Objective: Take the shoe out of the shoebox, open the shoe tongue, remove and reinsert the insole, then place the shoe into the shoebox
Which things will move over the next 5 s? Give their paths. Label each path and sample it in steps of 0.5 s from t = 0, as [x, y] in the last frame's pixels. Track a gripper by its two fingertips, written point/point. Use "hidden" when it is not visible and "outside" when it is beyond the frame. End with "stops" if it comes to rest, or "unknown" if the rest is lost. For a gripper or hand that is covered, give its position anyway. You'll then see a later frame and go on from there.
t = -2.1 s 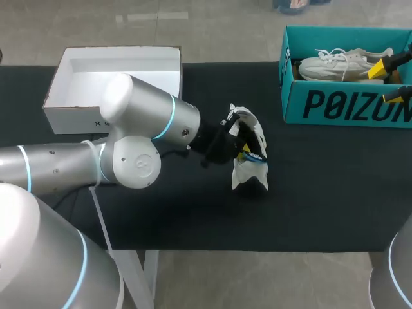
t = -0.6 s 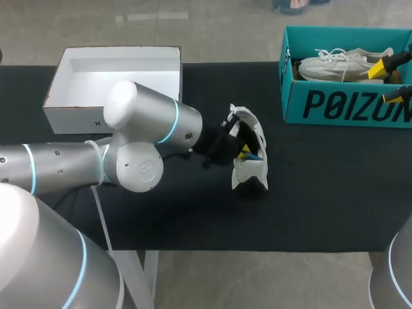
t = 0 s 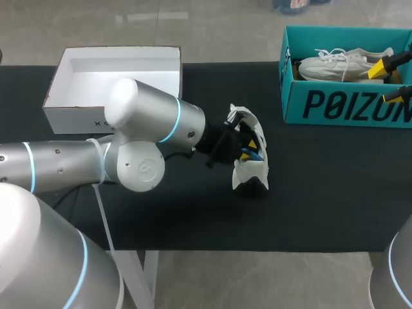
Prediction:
black and blue insole: [248, 141] [249, 143] [249, 145] [248, 147] [248, 148] [247, 149] stops
left gripper: [250, 158]/[257, 149] [248, 162]/[252, 157] [243, 158]/[252, 147] [246, 152]/[252, 144] [248, 155]/[251, 153] [243, 165]/[248, 164] [247, 162]/[251, 161] [250, 159]/[254, 159] [247, 150]/[258, 149] [235, 146]/[263, 145] [231, 142]/[267, 141]

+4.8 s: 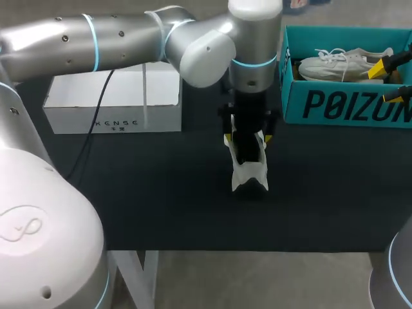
left gripper: [230, 143]/[267, 142] [232, 140]/[268, 138] [240, 141]/[260, 140] [236, 145]/[263, 143] [243, 147]/[251, 147] [236, 148]/[257, 148] [228, 151]/[264, 151] [228, 145]/[264, 144] [227, 143]/[263, 141] [225, 135]/[261, 131] [225, 119]/[251, 116]

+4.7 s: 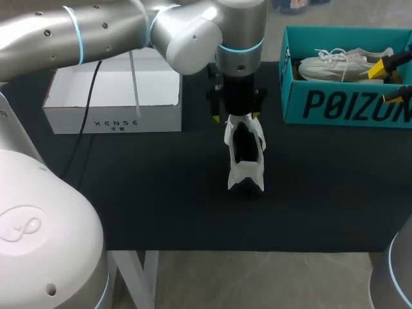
left gripper: [218, 123]/[254, 120] [230, 116]/[250, 114] [236, 114]/[242, 114] [237, 116]/[240, 116] [239, 116]/[242, 115] [245, 117]/[247, 116] [247, 123]/[249, 121] [246, 131]/[248, 127] [244, 140]/[247, 133] [242, 157]/[246, 142] [242, 175]/[245, 152]

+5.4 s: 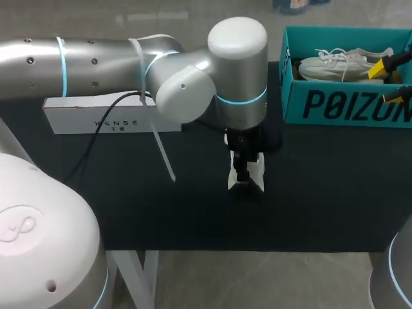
white sneaker with black stripes: [245, 151] [245, 151] [245, 151] [253, 146] [256, 143] [258, 140] [253, 149] [245, 165] [210, 141] [164, 103] [143, 83]
black and blue insole: hidden hidden hidden hidden hidden [256, 142] [250, 150] [241, 164] [206, 142] [161, 107] hidden
left gripper: [243, 184]/[245, 158] [246, 191]/[247, 164] [246, 191]/[247, 176] [247, 186]/[249, 176] [229, 173]/[234, 166] [207, 158]/[215, 154] [189, 149]/[199, 149] [179, 148]/[188, 150] [145, 124]/[154, 126] [101, 91]/[110, 92] [81, 74]/[89, 74]

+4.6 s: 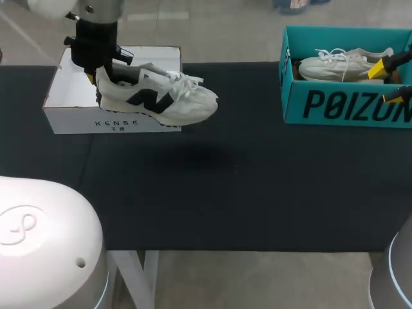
white sneaker with black stripes: [155, 96] [140, 79] [124, 62] [112, 64] [107, 68] [111, 79] [116, 92] [117, 102] stops
left gripper: [93, 84]/[101, 86] [78, 71]/[86, 71] [62, 57]/[71, 57] [52, 60]/[60, 60] [48, 66]/[56, 65] [55, 78]/[64, 77] [61, 95]/[69, 94] [62, 104]/[73, 103] [54, 95]/[82, 93] [51, 86]/[86, 84] [51, 78]/[87, 75]
right gripper: [369, 76]/[384, 100] [369, 76]/[384, 100] [369, 76]/[384, 100] [369, 76]/[384, 100] [369, 76]/[384, 100] [369, 76]/[384, 100] [369, 76]/[384, 100] [369, 76]/[384, 100] [369, 76]/[384, 100] [370, 67]/[386, 90] [373, 51]/[391, 73]

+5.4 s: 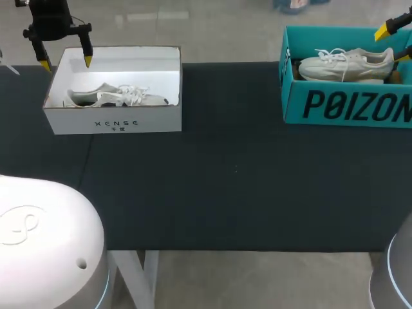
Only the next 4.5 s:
right gripper: [375, 39]/[394, 60] [375, 38]/[395, 59] [375, 25]/[398, 42] [382, 27]/[408, 37] [381, 36]/[411, 42] [377, 48]/[409, 52] [376, 54]/[407, 57] [376, 58]/[405, 62] [379, 63]/[401, 67] [381, 68]/[397, 73]

